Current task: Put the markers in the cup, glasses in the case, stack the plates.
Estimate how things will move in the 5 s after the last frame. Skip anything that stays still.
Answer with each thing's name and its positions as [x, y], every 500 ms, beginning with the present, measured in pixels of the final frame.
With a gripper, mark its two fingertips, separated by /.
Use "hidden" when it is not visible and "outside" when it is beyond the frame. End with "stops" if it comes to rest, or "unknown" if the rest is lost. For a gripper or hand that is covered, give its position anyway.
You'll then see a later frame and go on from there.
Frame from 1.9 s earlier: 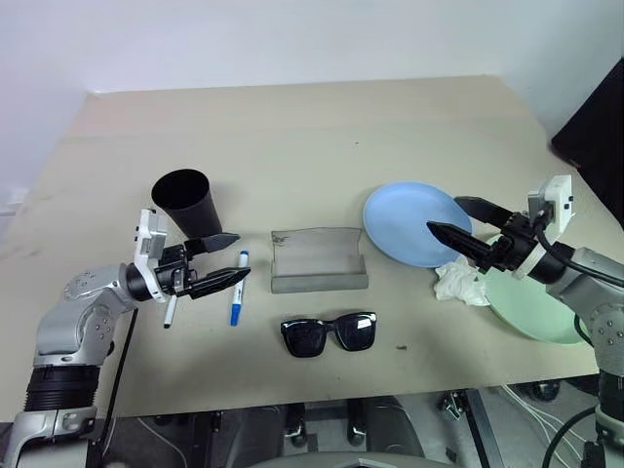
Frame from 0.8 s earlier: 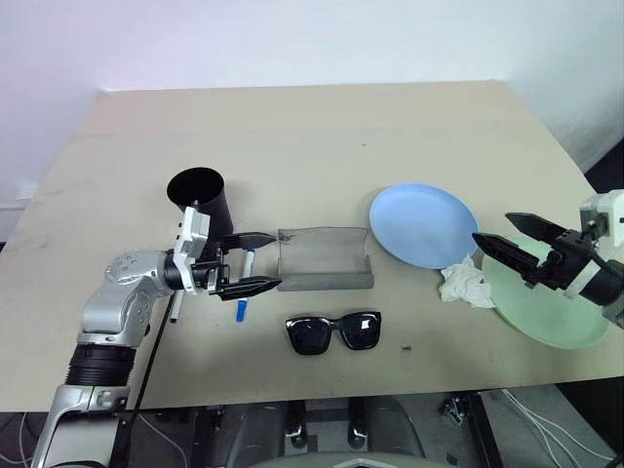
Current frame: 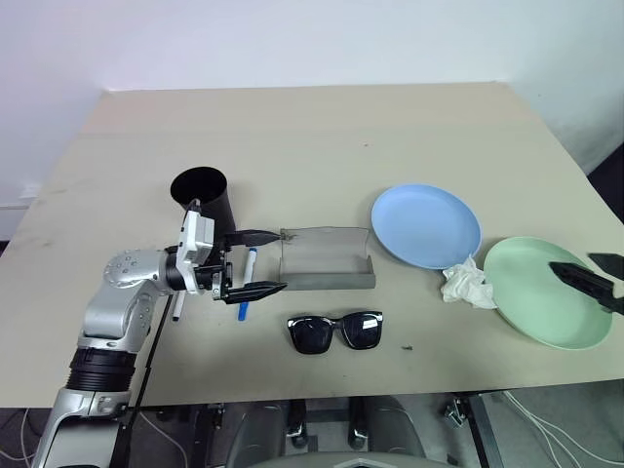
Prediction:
green plate: [547, 292] [547, 292] [544, 291] [532, 280] [532, 231] [473, 194] [426, 200] [420, 217] stops
crumpled white tissue: [467, 284] [467, 284] [465, 284] [456, 287] [453, 284] [451, 283] stops
left gripper: [282, 236]/[288, 285] [297, 234]/[302, 283] [299, 238]/[303, 287] [302, 241]/[305, 288] [303, 240]/[307, 286] [301, 240]/[305, 286] [297, 237]/[301, 284] [295, 233]/[300, 281] [293, 232]/[298, 279] [287, 234]/[293, 281] [284, 234]/[290, 281]
right gripper: [548, 263]/[587, 254] [607, 302]/[622, 297] [580, 302]/[600, 313] [589, 288]/[594, 292] [594, 230]/[599, 234] [529, 189]/[534, 192] [473, 194]/[478, 197] [457, 210]/[462, 211] [452, 216]/[482, 205] [443, 259]/[469, 246] [444, 271]/[461, 262]

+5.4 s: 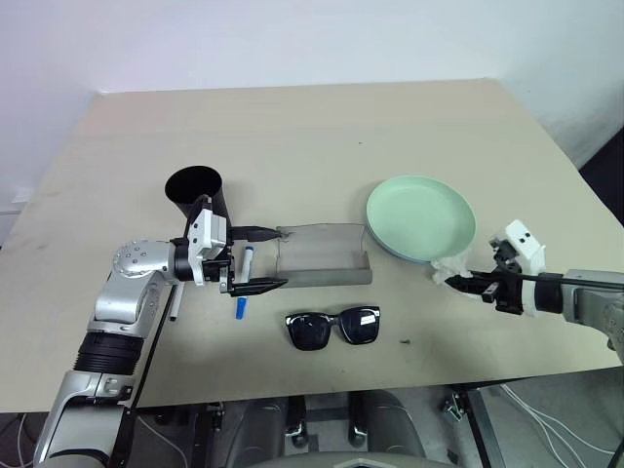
green plate: [420, 217] [420, 217] [420, 217] [420, 217] [420, 217] [420, 217] [420, 217] [418, 217] [416, 216] [413, 216] [406, 214]
crumpled white tissue: [454, 275] [449, 209] [420, 197] [413, 197] [412, 197] [412, 197] [412, 197] [411, 196] [409, 196] [405, 195] [398, 194]
black sunglasses: [331, 329] [331, 329] [331, 329] [331, 329] [331, 329] [331, 329] [333, 330] [333, 334] [326, 285] [316, 244] [310, 248]
black-capped marker: [178, 292] [178, 292] [177, 292] [176, 292] [176, 292] [176, 292] [176, 292] [175, 293] [174, 294] [171, 296] [165, 298]
left gripper: [283, 234]/[289, 281] [277, 236]/[284, 282] [270, 235]/[279, 279] [266, 237]/[275, 282] [261, 241]/[272, 286] [262, 241]/[272, 284] [265, 243]/[275, 286] [267, 244]/[276, 287] [262, 246]/[273, 288] [253, 249]/[267, 291] [247, 254]/[263, 296]
right gripper: [445, 281]/[454, 276] [435, 219]/[444, 214] [409, 210]/[436, 192] [372, 251]/[388, 225] [333, 302]/[331, 269] [338, 332]/[328, 299] [339, 336]/[331, 319] [336, 333]/[331, 329] [329, 285]/[325, 281] [320, 245]/[317, 241] [314, 251]/[309, 242]

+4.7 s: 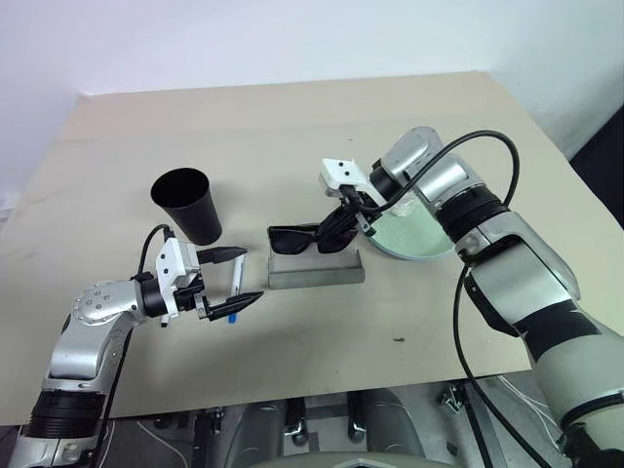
green plate: [410, 215] [404, 213] [399, 212] [395, 210] [388, 209] [382, 206] [379, 206] [377, 206] [377, 206] [376, 211] [378, 212]
crumpled white tissue: [403, 195] [396, 193] [391, 192] [387, 191] [380, 190] [375, 189] [372, 188] [370, 187] [370, 187] [369, 191] [371, 193]
black sunglasses: [313, 239] [308, 251] [305, 258] [302, 262] [295, 262] hidden hidden hidden hidden hidden hidden
gray glasses case: [315, 256] [309, 257] [305, 257] [301, 257] [294, 257] [289, 262] [287, 266] stops
black-capped marker: [169, 296] [164, 298] [161, 298] [158, 299] [152, 302] [146, 304] [143, 304] [140, 303] [140, 303] [141, 300] [143, 296]
blue-capped marker: [236, 286] [231, 287] [227, 287] [224, 288] [219, 290] [214, 290] [210, 289] stops
left gripper: [249, 251]/[264, 292] [247, 254]/[262, 296] [246, 254]/[261, 296] [245, 252]/[259, 294] [239, 247]/[253, 289] [226, 246]/[244, 287] [211, 244]/[231, 283] [193, 244]/[216, 279] [152, 266]/[185, 287] [105, 285]/[151, 292] [110, 289]/[155, 291]
right gripper: [317, 241]/[314, 237] [314, 256]/[308, 243] [313, 268]/[304, 245] [307, 256]/[299, 229] [291, 174]/[294, 167] [292, 195]/[293, 191] [285, 226]/[285, 222] [278, 238]/[279, 234] [291, 233]/[297, 210] [304, 223]/[312, 189] [306, 231]/[313, 180]

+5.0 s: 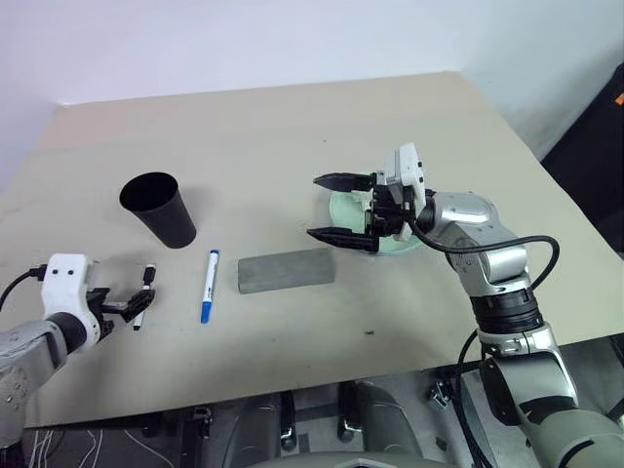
black-capped marker: [143, 296] [143, 296] [126, 290] [84, 244] [92, 156] [105, 114] [122, 150] [127, 162] [142, 211] stops
left gripper: [110, 289]/[155, 291] [129, 284]/[172, 286] [123, 279]/[142, 280] [86, 231]/[91, 233] [91, 140]/[97, 142] [101, 97]/[109, 99] [117, 134]/[126, 136] [123, 142]/[133, 146] [105, 144]/[150, 153] [87, 136]/[137, 144] [116, 179]/[165, 196]
right gripper: [306, 231]/[313, 180] [309, 236]/[316, 185] [313, 237]/[320, 186] [314, 235]/[322, 184] [312, 228]/[323, 178] [313, 226]/[327, 176] [316, 224]/[330, 175] [316, 224]/[331, 175] [317, 223]/[331, 175] [313, 221]/[327, 174] [311, 214]/[322, 168]

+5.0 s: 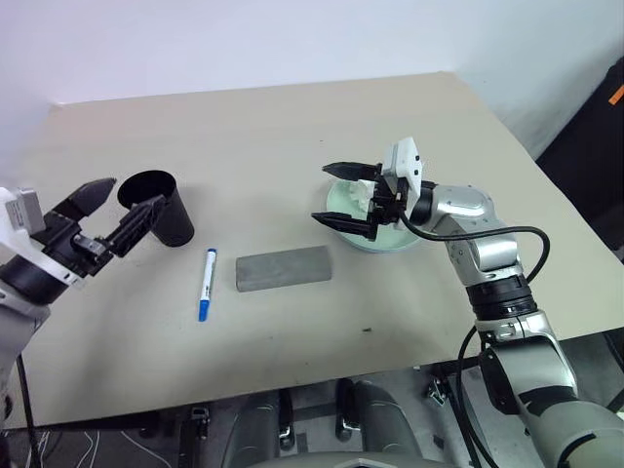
blue-capped marker: [208, 286] [205, 287] [205, 287] [200, 287] [187, 289] [174, 292] [204, 279] [218, 175] [155, 121] [116, 110] [119, 131]
left gripper: [116, 179]/[165, 196] [142, 242]/[186, 254] [157, 261]/[199, 267] [169, 273]/[203, 275] [172, 279]/[193, 281] [175, 285]/[182, 287] [208, 271]/[214, 274] [218, 170]/[227, 174] [153, 116]/[165, 120] [112, 105]/[125, 109] [116, 126]/[129, 130]
right gripper: [311, 214]/[322, 168] [306, 216]/[317, 170] [307, 221]/[318, 174] [309, 224]/[320, 177] [310, 224]/[322, 177] [311, 224]/[323, 177] [311, 227]/[323, 182] [313, 216]/[327, 171] [317, 212]/[332, 164] [323, 214]/[338, 166] [329, 210]/[344, 162]

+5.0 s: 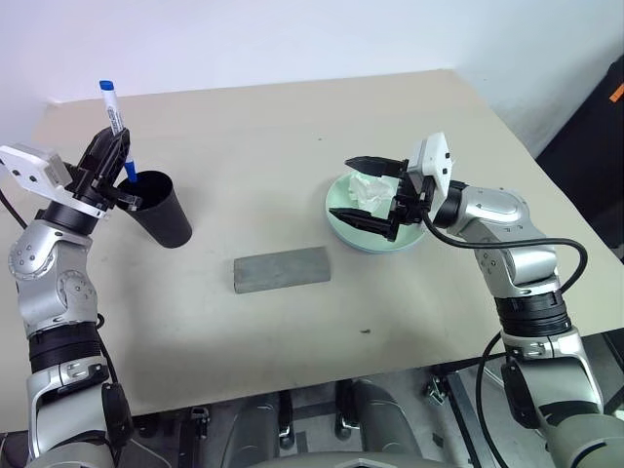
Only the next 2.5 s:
blue-capped marker: [119, 131] [124, 149] [130, 156] [164, 210] stops
left gripper: [116, 126]/[129, 130] [120, 144]/[132, 147] [126, 150]/[137, 153] [109, 147]/[157, 160] [100, 165]/[145, 186] [163, 205]/[192, 232]
right gripper: [329, 210]/[344, 162] [331, 210]/[348, 161] [331, 211]/[347, 162] [331, 211]/[347, 162] [334, 209]/[351, 163] [353, 227]/[370, 182]

